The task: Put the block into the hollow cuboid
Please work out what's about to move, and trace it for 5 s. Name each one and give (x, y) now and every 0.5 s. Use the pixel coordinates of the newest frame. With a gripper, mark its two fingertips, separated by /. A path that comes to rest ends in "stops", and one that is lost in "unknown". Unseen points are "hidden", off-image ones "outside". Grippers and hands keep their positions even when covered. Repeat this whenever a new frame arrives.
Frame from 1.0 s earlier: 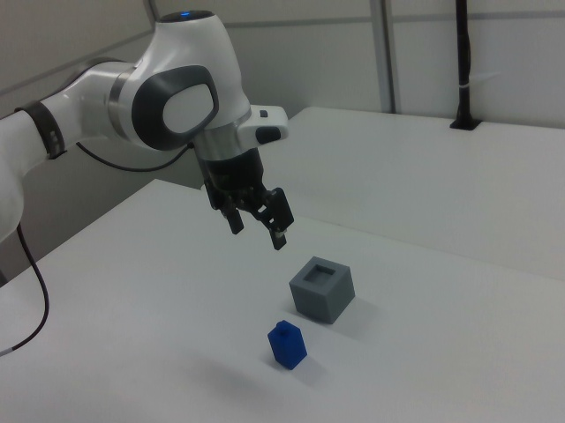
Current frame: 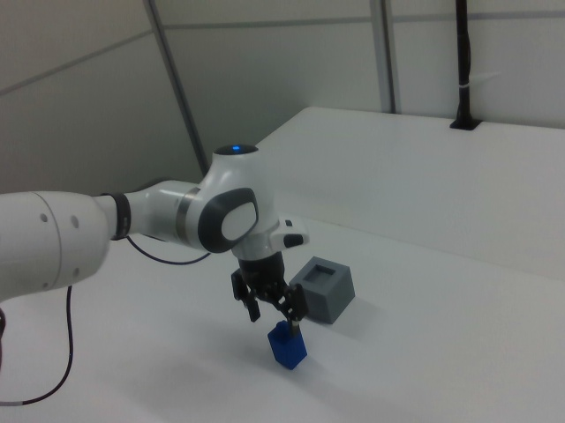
blue block: (287, 345) (287, 341) (294, 301) (305, 244) (310, 252) (315, 260) (317, 264) (319, 267) stops
gripper: (295, 332)/(259, 319) (298, 343)/(273, 334) (301, 297)/(281, 292) (318, 241)/(297, 239) (324, 255)/(304, 251) (322, 260)/(303, 255) (329, 267)/(308, 260) (322, 272)/(285, 260) (264, 252)/(223, 238) (270, 260)/(231, 249) (270, 261)/(231, 249)

